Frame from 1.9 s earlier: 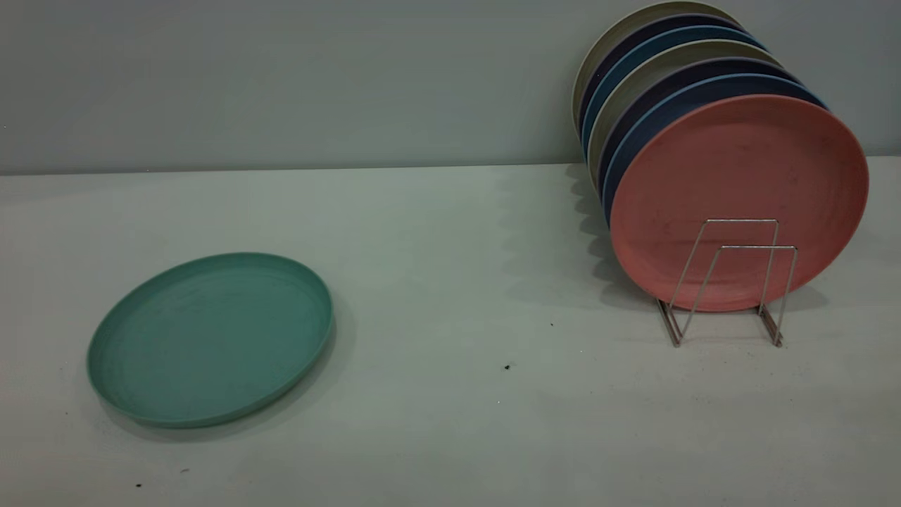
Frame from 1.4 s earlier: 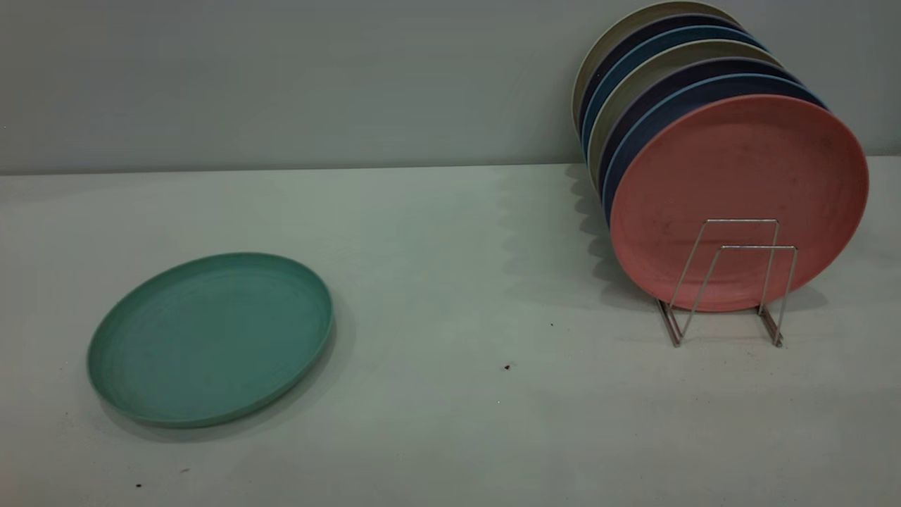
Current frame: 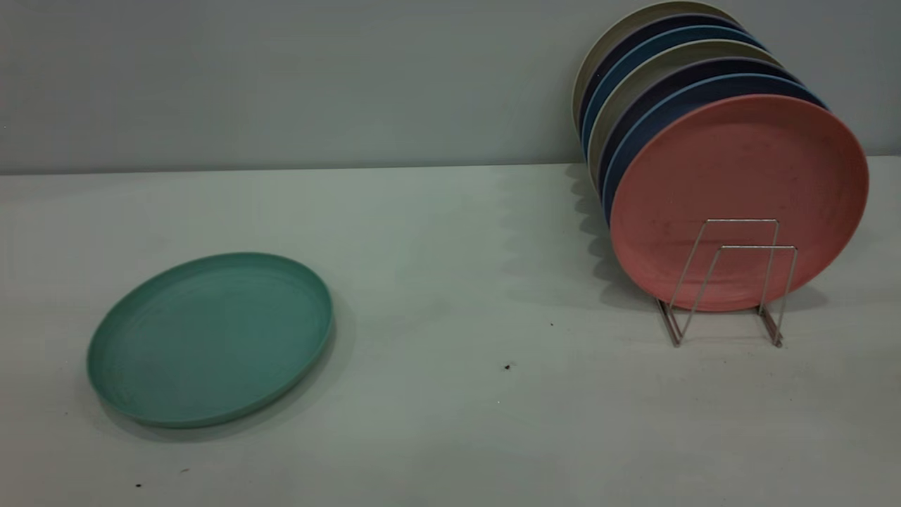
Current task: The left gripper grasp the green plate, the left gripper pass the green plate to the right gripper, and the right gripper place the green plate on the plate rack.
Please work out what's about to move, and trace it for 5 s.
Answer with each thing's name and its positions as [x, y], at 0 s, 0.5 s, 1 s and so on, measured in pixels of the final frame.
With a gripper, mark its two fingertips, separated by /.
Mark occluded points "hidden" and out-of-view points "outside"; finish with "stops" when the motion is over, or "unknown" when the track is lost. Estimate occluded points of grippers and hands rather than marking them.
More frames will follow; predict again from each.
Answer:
green plate: [211, 339] [211, 339] [211, 339] [211, 339] [211, 339] [218, 339] [253, 321] [339, 289] [449, 297] [484, 291] [483, 285]
robot's left gripper: outside outside outside/[23, 196] [21, 312]/[77, 294] [65, 351]/[116, 334] [114, 359]/[152, 340] [145, 351]/[147, 350] [240, 304]/[241, 303] [350, 304]/[351, 303] [386, 300]/[387, 299] [382, 301]/[402, 285]
robot's right gripper: outside outside [611, 188]/[659, 179] [531, 276]/[579, 271] [585, 247]/[631, 257] [591, 237]/[635, 250] [593, 232]/[637, 246] [579, 199]/[617, 224] [553, 230]/[588, 258] [564, 241]/[583, 256] [577, 253]/[585, 258]

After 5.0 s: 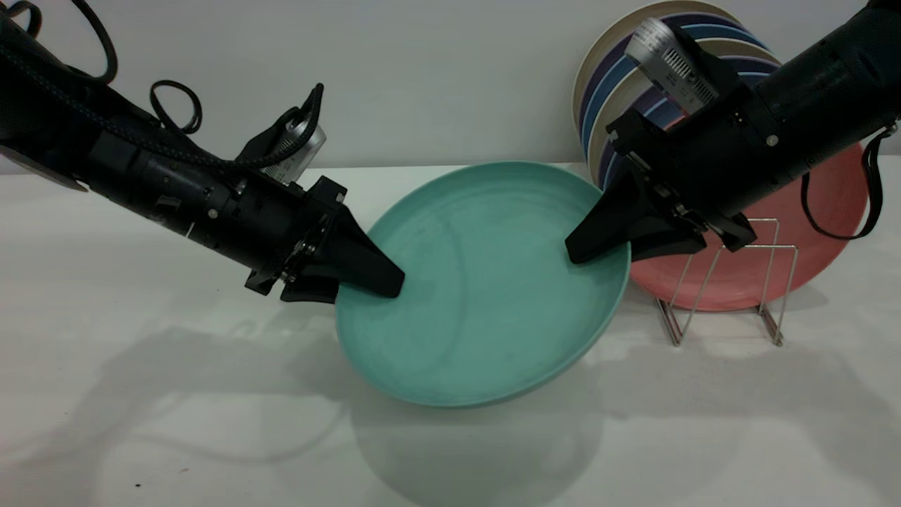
green plate: [483, 284] [492, 286] [547, 248] [677, 129] [756, 107] [774, 120] [775, 136] [740, 222] [759, 228] stops
robot's left gripper: [384, 302]/[400, 288] [358, 245]/[390, 217] [271, 161]/[294, 131] [262, 157]/[284, 126] [262, 157]/[284, 126] [262, 158]/[284, 126] [262, 158]/[284, 126] [262, 158]/[284, 126] [197, 52]/[218, 8] outside outside
robot's right gripper: [576, 251]/[584, 257] [588, 269]/[592, 271] [624, 175]/[626, 173] [720, 30]/[721, 25] [841, 14]/[843, 8] [834, 32]/[835, 26] [828, 43]/[831, 28] [807, 71]/[811, 44] outside outside outside

